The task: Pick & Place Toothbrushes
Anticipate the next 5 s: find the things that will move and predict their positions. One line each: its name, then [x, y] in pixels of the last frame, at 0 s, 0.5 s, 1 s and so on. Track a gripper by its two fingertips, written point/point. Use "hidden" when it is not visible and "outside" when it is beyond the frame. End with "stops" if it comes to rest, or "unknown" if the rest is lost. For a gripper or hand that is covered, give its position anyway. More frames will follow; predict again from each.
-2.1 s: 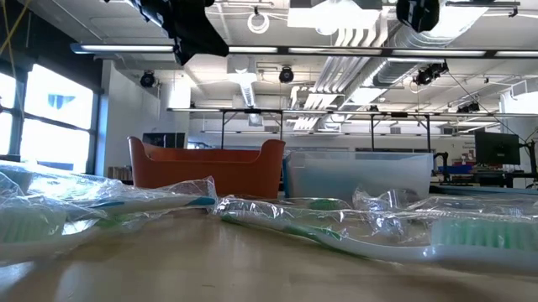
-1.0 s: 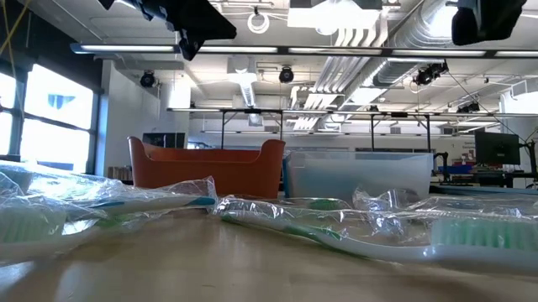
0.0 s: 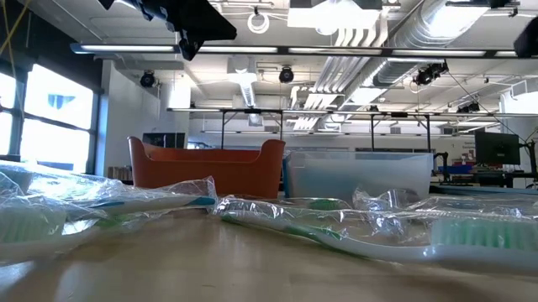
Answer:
wrapped blue toothbrush: [492, 206] [492, 206] [492, 206] [492, 206] [499, 152] [422, 55] hidden hidden hidden hidden [303, 1]
robot's left gripper: [236, 35]/[236, 32] [236, 35]/[236, 32] [235, 36]/[235, 33] [235, 37]/[235, 34] [236, 36]/[236, 33] [236, 36]/[236, 33] [237, 34]/[237, 31] [237, 33]/[237, 30] [249, 27]/[249, 23] [257, 11]/[258, 2] outside
robot's right gripper: outside outside outside outside outside [425, 64]/[425, 67] outside outside outside outside outside

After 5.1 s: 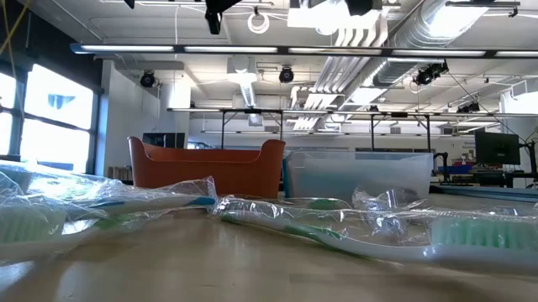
wrapped blue toothbrush: [303, 1] [279, 5] [276, 7] [274, 8] [266, 14] [258, 20] [237, 60] [228, 101] [225, 124] [222, 128] hidden
robot's left gripper: outside outside outside outside outside outside [243, 56]/[244, 53] [237, 96]/[238, 94] [231, 125]/[233, 124] [226, 132]/[227, 130] [230, 132]/[233, 127]
robot's right gripper: outside outside outside/[267, 2] outside/[267, 2] outside/[268, 5] outside outside outside outside outside/[349, 2] [324, 3]/[339, 12]

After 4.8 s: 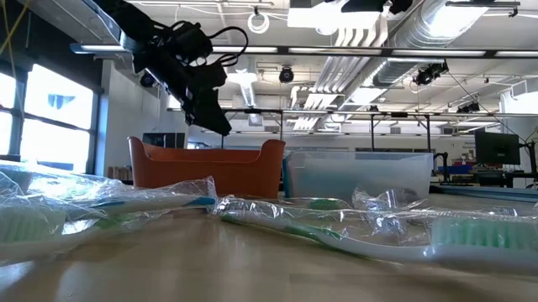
robot's left gripper: [227, 133]/[229, 129] [235, 127]/[241, 118] [254, 105]/[256, 99] [268, 83]/[268, 82] [263, 50]/[263, 50] [245, 36]/[245, 36] [234, 14]/[234, 14] [217, 17]/[217, 17] [210, 28]/[210, 28] [217, 31]/[217, 31] [216, 34]/[216, 34]
robot's right gripper: [327, 0]/[341, 10] outside/[330, 10] outside/[321, 4] outside outside outside outside outside [315, 0]/[315, 1] [316, 4]/[316, 4] [322, 17]/[322, 17]

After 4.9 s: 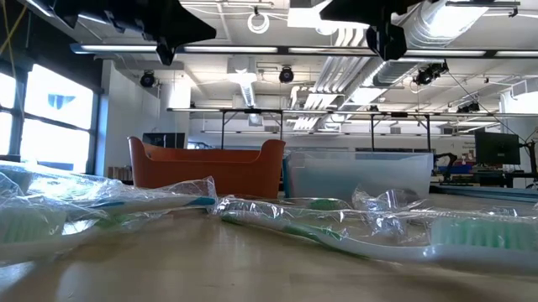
robot's left gripper: [217, 33]/[217, 33] [215, 39]/[215, 39] [215, 39]/[215, 39] [215, 39]/[215, 39] [215, 39]/[215, 39] [215, 39]/[215, 39] [215, 40]/[215, 40] stops
robot's right gripper: [321, 16]/[321, 17] [334, 45]/[335, 46] [357, 62]/[357, 62] [415, 101]/[415, 101] outside outside outside outside outside outside outside

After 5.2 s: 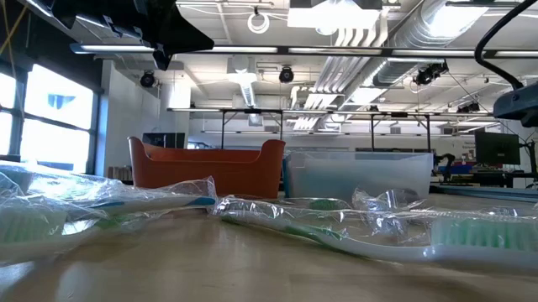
wrapped purple toothbrush: hidden hidden hidden hidden hidden [525, 175] [446, 106] [376, 80] [357, 110] [344, 131] [328, 160]
robot's right gripper: outside outside outside outside outside outside [443, 86]/[444, 87] [361, 67]/[361, 68] [348, 106]/[349, 106] [344, 130]/[344, 130] [343, 134]/[345, 133]

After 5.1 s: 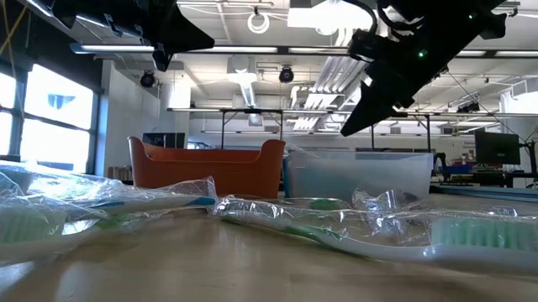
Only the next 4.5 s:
robot's left gripper: [215, 43]/[215, 43] [215, 43]/[215, 43] [215, 43]/[215, 43] [215, 43]/[215, 43] [214, 44]/[214, 44] [213, 48]/[213, 48] [210, 55]/[210, 55] stops
robot's right gripper: [342, 134]/[346, 133] [330, 61]/[333, 68] outside outside [386, 25]/[386, 25] [474, 75]/[474, 75] outside outside outside outside

